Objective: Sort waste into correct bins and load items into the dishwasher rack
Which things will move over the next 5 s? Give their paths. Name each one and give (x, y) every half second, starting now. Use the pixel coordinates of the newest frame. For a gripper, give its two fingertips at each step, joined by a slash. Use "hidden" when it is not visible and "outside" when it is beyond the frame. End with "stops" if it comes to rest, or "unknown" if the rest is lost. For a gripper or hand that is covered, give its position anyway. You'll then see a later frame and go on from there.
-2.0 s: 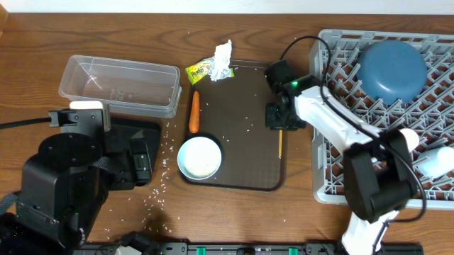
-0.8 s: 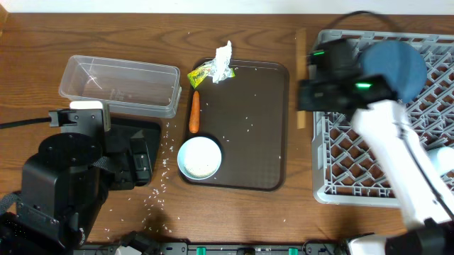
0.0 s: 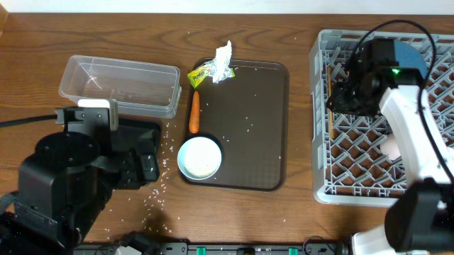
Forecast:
crumpled white napkin: (222, 62) (222, 62) hidden hidden (170, 51) (148, 70) (157, 88) (158, 92) (158, 92) (158, 92) hidden
yellow foil wrapper: (209, 74) (209, 74) hidden hidden (206, 76) (206, 76) (206, 76) hidden hidden hidden (202, 88)
robot's left gripper: (100, 130)/(153, 131) (165, 65)/(209, 72) (209, 56)/(240, 65) (227, 66)/(228, 67) (177, 52)/(178, 52) (137, 72)/(138, 72) (145, 71)/(161, 69) (207, 76)/(222, 81) (222, 76)/(227, 78) (216, 87)/(216, 87) (192, 59)/(201, 62)
robot's right gripper: (329, 104)/(341, 106) (335, 97)/(363, 103) (347, 106)/(384, 124) (348, 107)/(386, 126) (349, 106)/(386, 125) (349, 106)/(386, 125) (349, 106)/(386, 125) (349, 103)/(386, 122) (344, 103)/(380, 121) stops

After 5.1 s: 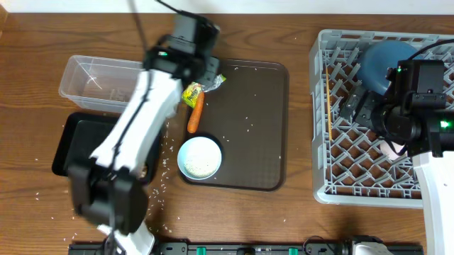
yellow foil wrapper: (202, 88) hidden hidden hidden hidden (146, 84) (146, 82) (140, 93) (136, 92) stops
robot's left gripper: (197, 64)/(213, 69) (210, 84)/(226, 92) (215, 80)/(221, 82) (215, 74)/(216, 74) (171, 58)/(172, 58) (127, 70)/(128, 69) (129, 61)/(130, 54) (151, 79)/(173, 72) (191, 108)/(211, 115) (193, 115)/(207, 121) (198, 116)/(209, 121)

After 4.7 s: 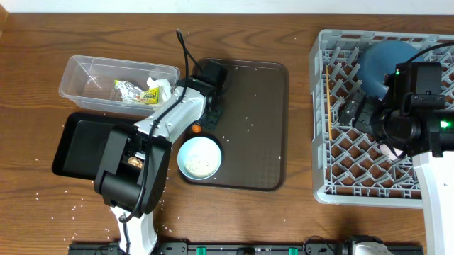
orange carrot: (199, 112) (207, 114) (211, 115) (189, 108) (161, 121) (133, 133) (128, 135) stops
small light blue bowl: (199, 158) (202, 158) (203, 158) (203, 158) (203, 158) (203, 158) (203, 158) (203, 158) (203, 158) (203, 158) (214, 159)
white rice: (200, 161) (202, 161) (203, 161) (203, 161) (203, 161) (203, 161) (203, 161) (203, 161) (203, 161) (203, 161) (214, 162)
robot's left gripper: (194, 115)/(207, 121) (205, 120)/(215, 124) (208, 123)/(217, 126) (182, 112)/(193, 112) (114, 143)/(120, 137) (114, 162)/(132, 143) (160, 141)/(186, 138) (197, 152)/(217, 158) (179, 155)/(198, 160) (180, 155)/(195, 156) (200, 155)/(211, 155)

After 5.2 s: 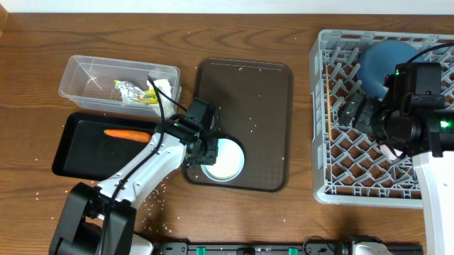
small light blue bowl: (222, 160) (221, 159) (181, 150) (133, 146) (95, 147) hidden (87, 131) (89, 130) (93, 128) stops
white rice: (222, 163) (221, 162) (182, 153) (134, 150) (104, 153) (120, 154) (131, 153) (135, 153) stops
robot's left gripper: (201, 155)/(212, 156) (204, 160)/(205, 160) (186, 149)/(186, 149) (98, 159)/(99, 159) (58, 157)/(59, 157) (72, 144)/(73, 144) (68, 131)/(69, 131) (70, 126)/(71, 126) (74, 122)/(75, 122) (78, 118)/(78, 118) (78, 122)/(78, 122)

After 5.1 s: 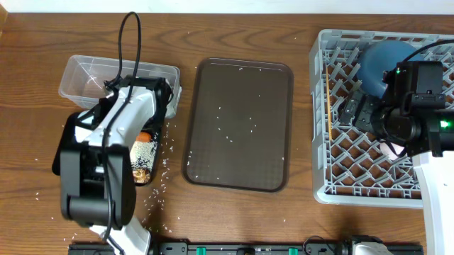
small light blue bowl: (96, 129) (171, 87) (203, 92) (236, 97) (280, 100) (338, 96) (357, 81) (355, 86) (356, 86) (370, 86) (367, 86)
robot's left gripper: (79, 123)/(79, 123) (138, 89)/(139, 89) (206, 101)/(207, 101) (219, 99)/(220, 99) (219, 93)/(248, 97) (191, 90)/(234, 99) (153, 107)/(199, 115) stops
robot's right gripper: (341, 109)/(379, 124) (318, 99)/(348, 108) (254, 120)/(272, 108) (259, 100)/(263, 99) (288, 97)/(288, 97) (385, 104)/(385, 104) (391, 91)/(391, 91) (373, 94)/(373, 94) (376, 94)/(376, 94) (389, 96)/(389, 96) (385, 97)/(385, 97)

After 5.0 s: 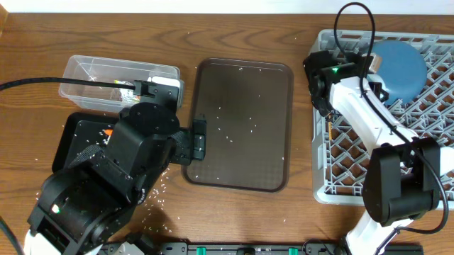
small light blue bowl: (367, 86) (360, 88) (359, 88) hidden (359, 89) (359, 89) hidden hidden hidden hidden (349, 108)
robot's left gripper: (156, 109)/(201, 117) (156, 109)/(201, 116) (156, 109)/(201, 116) (156, 109)/(201, 116) (156, 109)/(201, 116) (156, 109)/(201, 116) (156, 109)/(201, 116) (156, 109)/(201, 116) (111, 107)/(163, 108) (95, 96)/(150, 93) (122, 92)/(171, 97)
robot's right gripper: (385, 97)/(385, 97) (378, 96)/(378, 96) (383, 95)/(383, 95) (381, 97)/(381, 97) (379, 96)/(379, 96) (385, 99)/(387, 98) (352, 107)/(368, 99) (337, 108)/(358, 99) (282, 77)/(310, 71) (280, 79)/(314, 67) (301, 123)/(348, 100)

